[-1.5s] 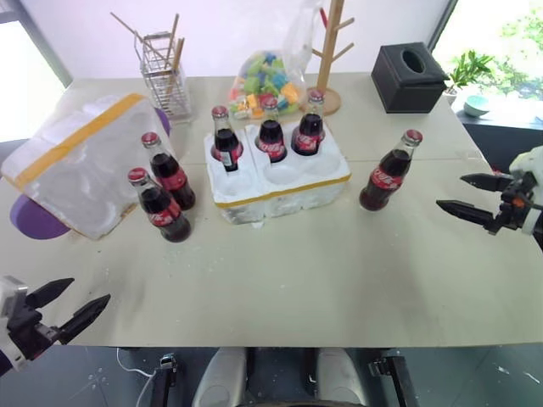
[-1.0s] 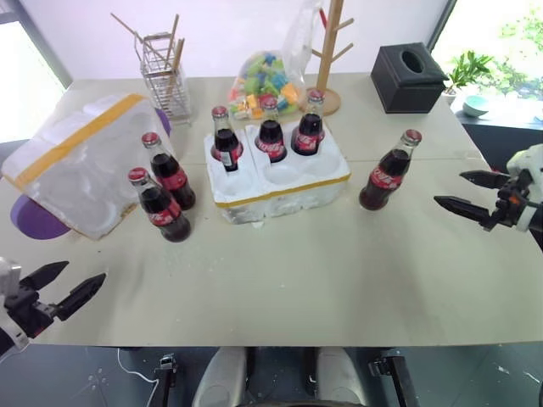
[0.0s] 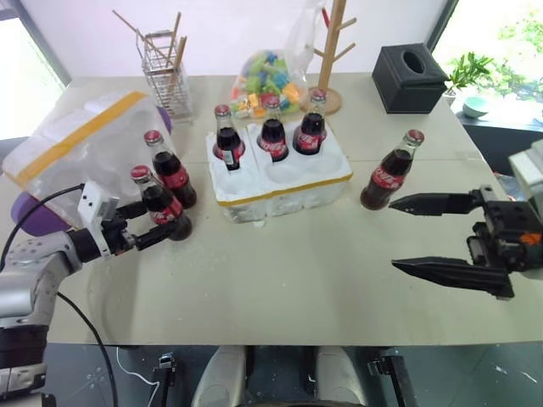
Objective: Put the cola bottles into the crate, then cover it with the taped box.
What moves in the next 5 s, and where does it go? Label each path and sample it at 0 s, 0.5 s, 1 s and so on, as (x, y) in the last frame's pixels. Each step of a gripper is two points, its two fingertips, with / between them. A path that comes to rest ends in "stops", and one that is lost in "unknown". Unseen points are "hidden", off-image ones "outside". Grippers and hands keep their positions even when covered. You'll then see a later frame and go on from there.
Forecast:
glass cola bottle: (163, 206) (202, 160) (241, 115) (281, 124) (293, 149) (289, 154) stops
glass cola bottle: (171, 172) (174, 171) (177, 170) (180, 168) (180, 167) (177, 168) (182, 167) (178, 165) (191, 153) (227, 136) (243, 159)
white foam box with yellow tape: (90, 162) (92, 160) (95, 158) (98, 155) stops
left gripper: (154, 203)/(178, 224) (200, 163)/(224, 181) (246, 122)/(270, 138) (283, 131)/(304, 148) (269, 153)/(290, 174) (213, 152)/(238, 180) (173, 160)/(201, 175) (172, 161)/(198, 174) (192, 155)/(216, 169) (228, 138)/(251, 157) (243, 151)/(264, 174)
right gripper: (389, 205)/(391, 262) (379, 204)/(379, 258) (369, 203)/(366, 255) (367, 201)/(359, 248) (366, 196)/(354, 239) (356, 191)/(344, 231) (350, 185)/(340, 227) (347, 182)/(337, 223) (349, 183)/(338, 222) (353, 184)/(340, 221) (359, 186)/(343, 222)

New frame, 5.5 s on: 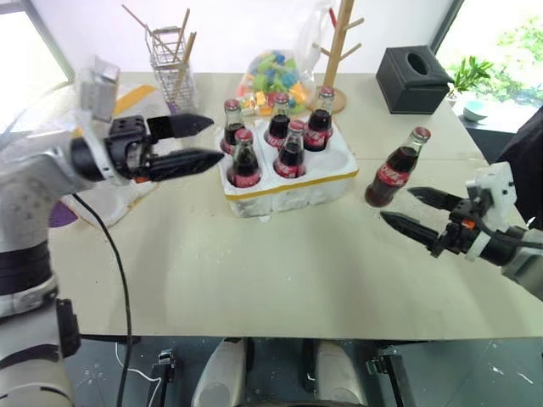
glass cola bottle: (291, 153) (283, 153) (277, 153) (272, 152) (271, 152) stops
glass cola bottle: (244, 162) (235, 165) (230, 165) (223, 165) stops
glass cola bottle: (396, 170) (388, 167) (385, 151) (355, 88) (322, 123) (307, 143) stops
white foam box with yellow tape: (96, 153) (87, 157) (80, 161) (73, 165) (73, 165) (71, 167) (73, 165) (75, 163) (82, 151) (107, 97) (215, 22)
left gripper: (214, 122)/(224, 155) (260, 190)/(268, 231) (252, 184)/(262, 224) (238, 174)/(252, 211) (241, 169)/(255, 207) (179, 165)/(195, 203) outside (10, 202)/(29, 228) (25, 190)/(39, 212) (50, 139)/(59, 159) (118, 42)/(122, 63)
right gripper: (407, 190)/(380, 213) (406, 167)/(373, 176) (397, 152)/(368, 162) (360, 91)/(331, 106) (327, 127)/(304, 143) (366, 115)/(339, 138) (364, 119)/(351, 159) (357, 129)/(348, 170) (359, 137)/(349, 178) (363, 144)/(351, 183) (364, 141)/(347, 176)

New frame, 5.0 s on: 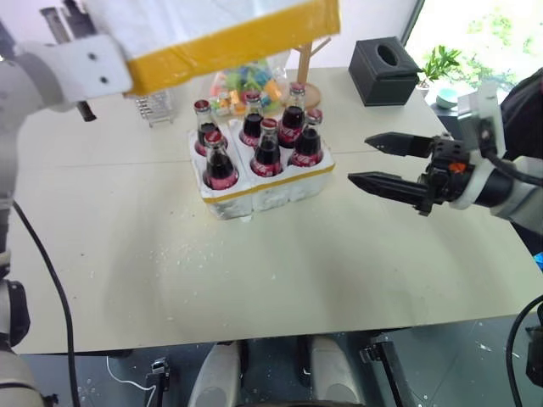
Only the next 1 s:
white foam box with yellow tape: (212, 17) (252, 91) (262, 126)
left gripper: (115, 38)/(119, 59) (163, 91)/(167, 108) (163, 123)/(168, 145)
right gripper: (364, 141)/(347, 176) (369, 140)/(350, 172) (378, 148)/(358, 178)

